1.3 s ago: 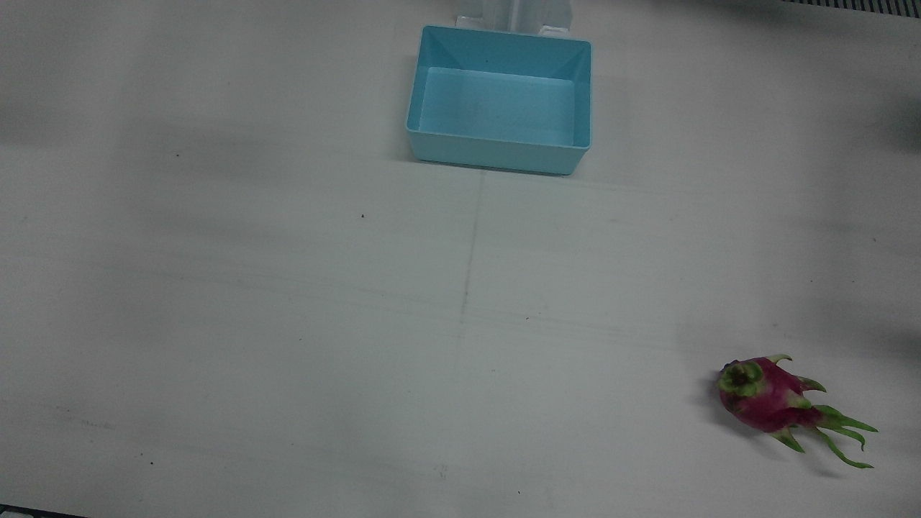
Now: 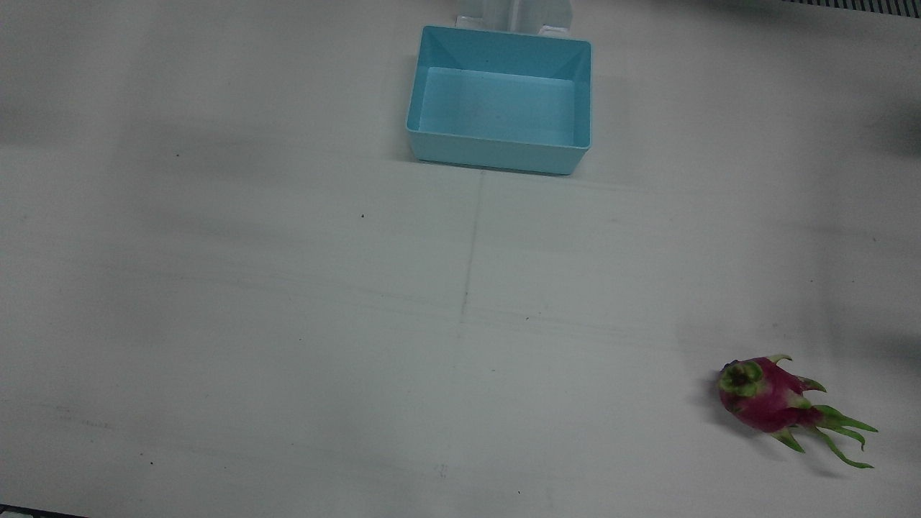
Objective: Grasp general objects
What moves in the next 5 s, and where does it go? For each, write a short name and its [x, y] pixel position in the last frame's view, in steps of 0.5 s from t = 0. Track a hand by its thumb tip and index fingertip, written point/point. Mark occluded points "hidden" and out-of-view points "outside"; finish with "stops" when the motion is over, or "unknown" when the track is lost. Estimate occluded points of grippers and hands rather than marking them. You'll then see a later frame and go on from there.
white five-fingered robot hand: outside outside outside outside outside outside outside outside outside [742, 273]/[723, 379] [750, 298]/[736, 404]

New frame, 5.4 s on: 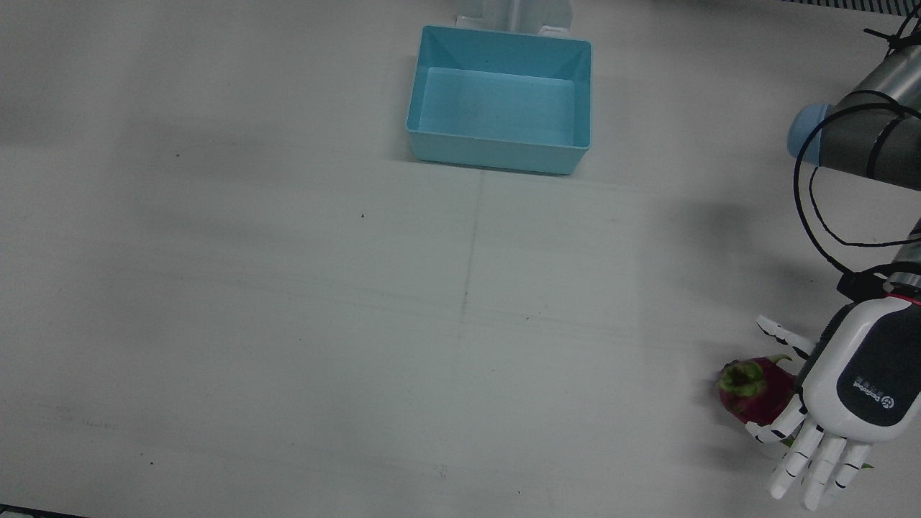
pink dragon fruit: [773, 399] [773, 399] [771, 397] [767, 396] [771, 400] [775, 404] [779, 414] [783, 423] [787, 428] [791, 424] [799, 419]
white five-fingered robot hand: [758, 319]/[748, 426] [753, 332]/[739, 436] [748, 337]/[735, 440] [744, 338]/[734, 440] [746, 347]/[737, 440] [747, 354]/[740, 439] [750, 358]/[741, 441] [754, 362]/[743, 442] [755, 365]/[746, 444] [753, 369]/[751, 444] [756, 375]/[764, 447]

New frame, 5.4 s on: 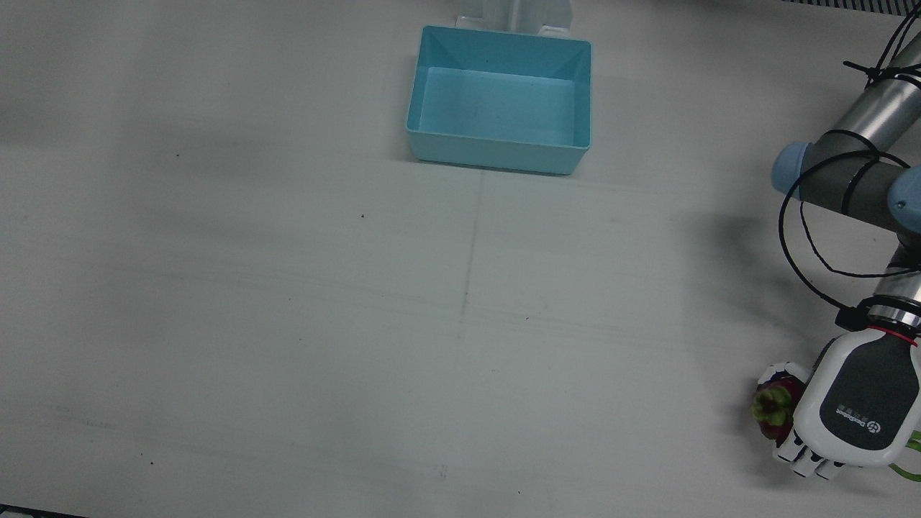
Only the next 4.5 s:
pink dragon fruit: [807, 414] [819, 364] [831, 314] [843, 264] [644, 133] [535, 45] [484, 3] [480, 6] [471, 7] [460, 16]
white five-fingered robot hand: [760, 381]/[777, 449] [774, 324]/[777, 392] [788, 266]/[776, 336] [801, 209]/[776, 279] [636, 80]/[592, 144] outside outside outside outside outside

